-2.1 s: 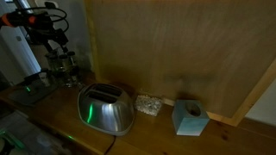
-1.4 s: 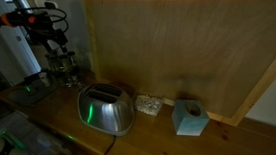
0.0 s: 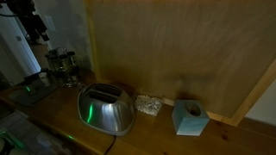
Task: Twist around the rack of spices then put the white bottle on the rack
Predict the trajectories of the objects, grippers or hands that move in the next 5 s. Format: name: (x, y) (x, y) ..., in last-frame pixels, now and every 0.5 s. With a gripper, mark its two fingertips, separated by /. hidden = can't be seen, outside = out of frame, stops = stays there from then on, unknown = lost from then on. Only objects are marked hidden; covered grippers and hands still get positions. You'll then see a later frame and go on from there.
gripper: (47, 40)/(39, 39) (44, 46)/(44, 44) (52, 47)/(53, 44) (53, 50)/(55, 45) (58, 51)/(62, 46) (59, 52)/(62, 48) (60, 52)/(62, 49) (60, 51)/(62, 49) (60, 51)/(62, 49) stops

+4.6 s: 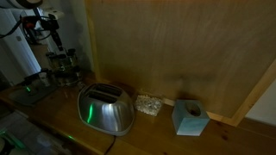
wire spice rack with jars: (64, 68) (65, 68) (65, 68) (66, 68) (66, 68) (67, 67) (68, 66) (69, 66) stops
gripper: (62, 50)/(61, 49) (62, 50)/(61, 49) (62, 50)/(60, 49) (62, 49)/(58, 49) (62, 49)/(58, 49) (62, 49)/(58, 49) (62, 48)/(58, 49) (62, 47)/(58, 48) (65, 47)/(61, 49) (65, 47)/(61, 48) (68, 44)/(57, 49)

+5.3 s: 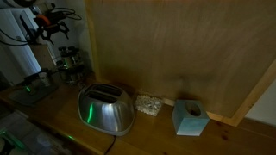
white spice bottle: (44, 79) (44, 79) (44, 79) (44, 79) (44, 79) (44, 79) (44, 79) (44, 77) (41, 71) (38, 64) (37, 54)
gripper: (67, 39)/(54, 44) (53, 39)/(36, 42) (39, 50)/(23, 53) (40, 51)/(23, 53) (36, 60)/(19, 61) (42, 70)/(27, 71) (46, 73)/(31, 73) (47, 75)/(37, 75) (47, 76)/(40, 76) (42, 67)/(35, 67) (40, 50)/(33, 49)

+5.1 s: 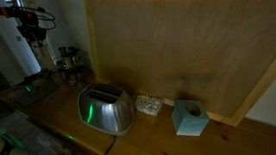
white spice bottle: (37, 50) (46, 46) (52, 52) (53, 53) (54, 54) (55, 55) (55, 56) (57, 58) stops
gripper: (41, 46)/(34, 45) (49, 43)/(42, 42) (54, 47)/(48, 47) (56, 48)/(50, 48) (56, 49)/(50, 48) (57, 49)/(51, 49) (58, 52)/(52, 52) (60, 52)/(51, 52) (58, 49)/(46, 48) (54, 47)/(42, 45) (45, 35)/(33, 34)

